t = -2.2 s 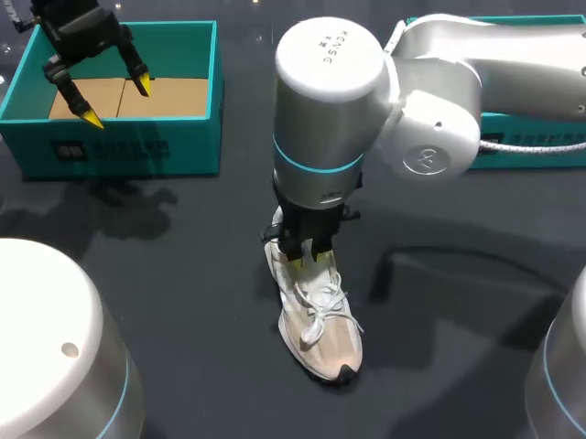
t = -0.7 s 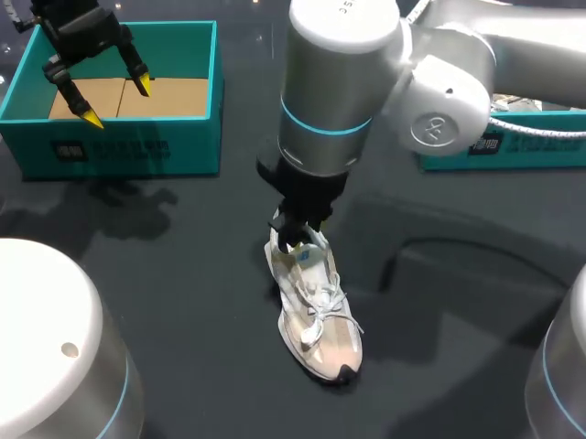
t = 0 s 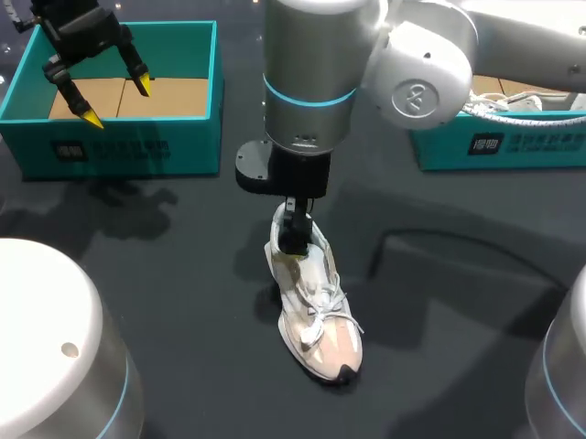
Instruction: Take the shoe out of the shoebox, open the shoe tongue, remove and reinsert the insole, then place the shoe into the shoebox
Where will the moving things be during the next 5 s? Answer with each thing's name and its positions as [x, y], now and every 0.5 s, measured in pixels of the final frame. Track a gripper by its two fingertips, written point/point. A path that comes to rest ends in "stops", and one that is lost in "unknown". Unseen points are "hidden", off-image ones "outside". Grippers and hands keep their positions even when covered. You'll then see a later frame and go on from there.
white and beige sneaker: [313, 295] [313, 295] [313, 295] [313, 295] [313, 295] [313, 295] [311, 297] [320, 285] [342, 263] [361, 235] [405, 160]
robot's right gripper: [294, 260]/[298, 215] [297, 238]/[281, 194] [293, 231]/[276, 188] [298, 234]/[279, 193] [293, 236]/[278, 203] [286, 238]/[276, 217] [286, 236]/[281, 224] [289, 225]/[286, 217] [319, 182]/[315, 173] [327, 170]/[324, 161] [367, 91]/[362, 83]

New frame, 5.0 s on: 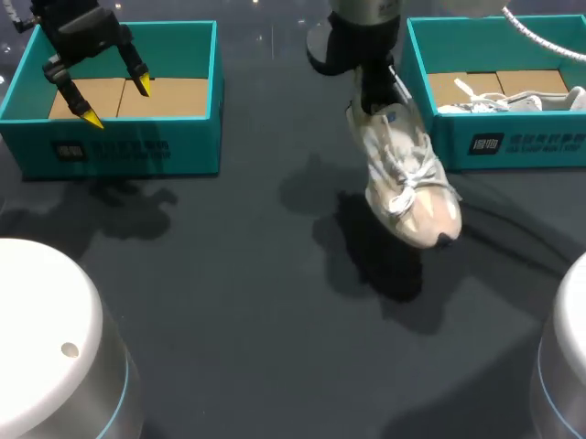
white and beige sneaker: [405, 160] [443, 120] [480, 83] [511, 54] [542, 26] [537, 23] [531, 21] [525, 14] [519, 4] [513, 14] [509, 20]
robot's right gripper: [367, 91]/[362, 83] [373, 89]/[367, 82] [450, 16]/[445, 9] [470, 5]/outside outside outside outside outside outside outside [584, 8]/outside

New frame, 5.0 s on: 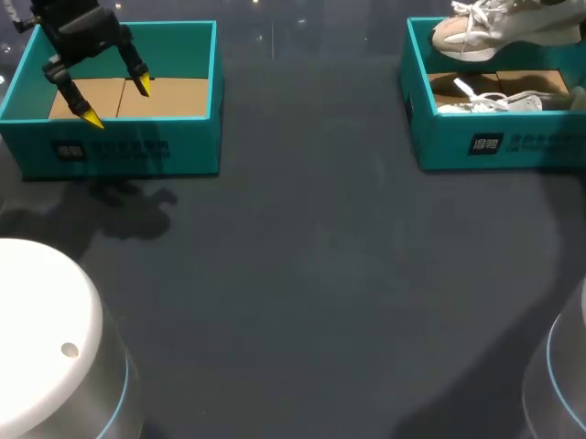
white and beige sneaker: [509, 20] [504, 32] [502, 47] [500, 48] [500, 65] [499, 73] stops
robot's right gripper: [584, 8]/outside [575, 22]/[584, 19] [570, 39]/[579, 36] [567, 39]/[576, 36] [565, 59]/[574, 56] [559, 67]/[567, 64] [558, 74]/[566, 72] [555, 74]/[572, 70] [553, 59]/[580, 52] [545, 42]/outside [537, 39]/[584, 29]

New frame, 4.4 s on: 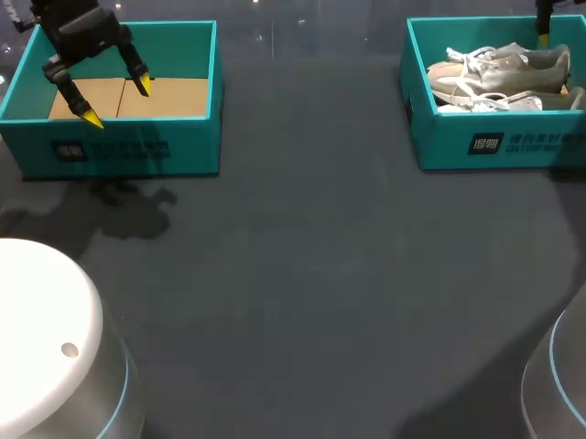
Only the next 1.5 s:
robot's left gripper: [143, 99]/[102, 127] [143, 99]/[102, 127] [118, 67]/[90, 98] [80, 51]/[74, 79]
robot's right gripper: [546, 44]/outside [539, 38]/[584, 28] [531, 53]/[581, 45] [525, 67]/[577, 61]

